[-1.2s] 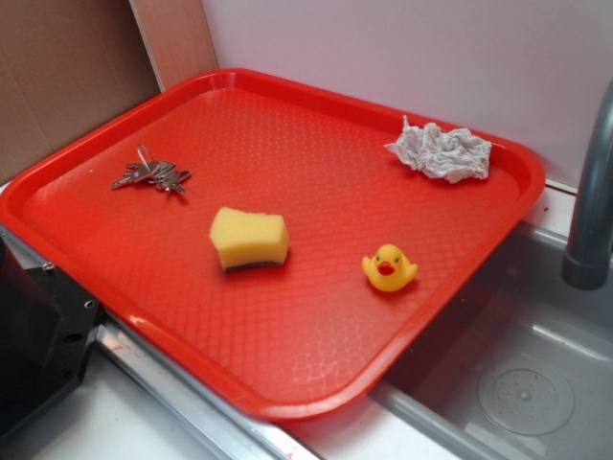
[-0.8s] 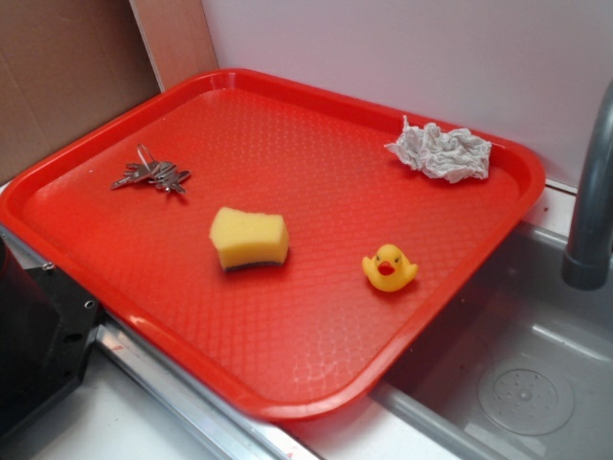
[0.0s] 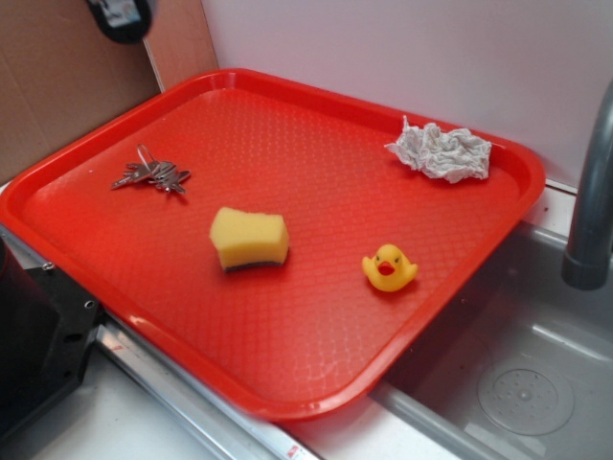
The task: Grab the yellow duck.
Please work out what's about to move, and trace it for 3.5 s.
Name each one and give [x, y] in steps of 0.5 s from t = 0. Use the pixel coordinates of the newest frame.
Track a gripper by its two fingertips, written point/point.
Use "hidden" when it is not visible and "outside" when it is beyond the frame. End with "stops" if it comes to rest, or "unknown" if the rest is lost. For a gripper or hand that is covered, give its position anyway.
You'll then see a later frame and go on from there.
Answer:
yellow rubber duck: [390, 268] [390, 268] [390, 268] [390, 268] [390, 268] [388, 269] [383, 268] [332, 172]
robot's right gripper: [170, 10]/[163, 38] [306, 70]/[276, 115] [361, 139]/[330, 192] [384, 205]/[355, 268] [388, 236]/[368, 301] [406, 254]/[388, 316] [402, 262]/[392, 306] [335, 168]/[344, 205]

